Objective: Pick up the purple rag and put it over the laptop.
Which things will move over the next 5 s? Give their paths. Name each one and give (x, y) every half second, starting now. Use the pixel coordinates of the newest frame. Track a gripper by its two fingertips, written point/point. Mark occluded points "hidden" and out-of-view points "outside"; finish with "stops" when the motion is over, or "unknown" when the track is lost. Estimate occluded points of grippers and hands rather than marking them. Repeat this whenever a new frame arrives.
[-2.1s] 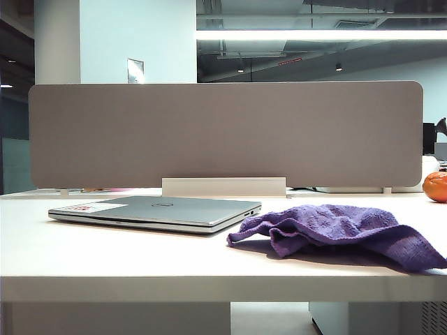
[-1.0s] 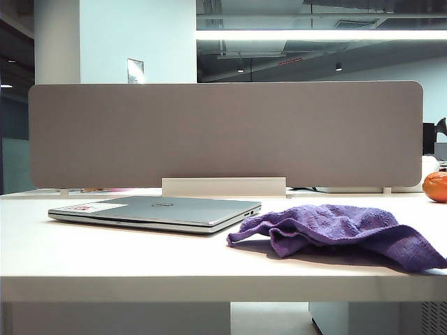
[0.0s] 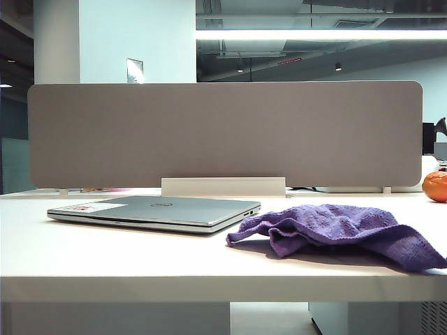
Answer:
purple rag: (338, 233) (338, 233) (338, 233) (338, 233) (338, 233) (338, 233) (338, 233) (338, 233) (337, 234) (320, 208) (290, 156)
robot's left gripper: outside outside (30, 38)/(30, 37) (152, 86)/(153, 86) (219, 132)/(220, 132) (268, 142)/(268, 142) (276, 163)/(297, 155) (281, 208)/(338, 197) (278, 235)/(333, 241) (305, 217)/(308, 217) (268, 151)/(269, 151)

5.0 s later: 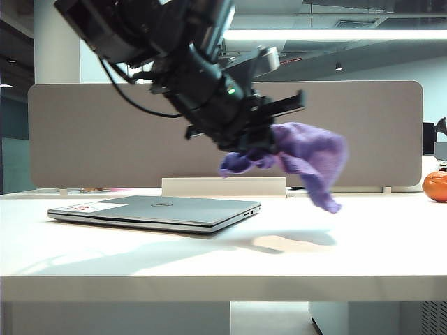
purple rag: (295, 156) (216, 163) (162, 178) (155, 194) (149, 183) (149, 197) stops
robot's left gripper: (272, 151)/(273, 150) (200, 158)/(201, 158) (148, 177)/(153, 176) (128, 187)/(168, 188) (125, 152)/(166, 150) (127, 142)/(167, 139) (127, 130)/(128, 130) (107, 81)/(108, 81) (43, 68)/(44, 68) outside outside

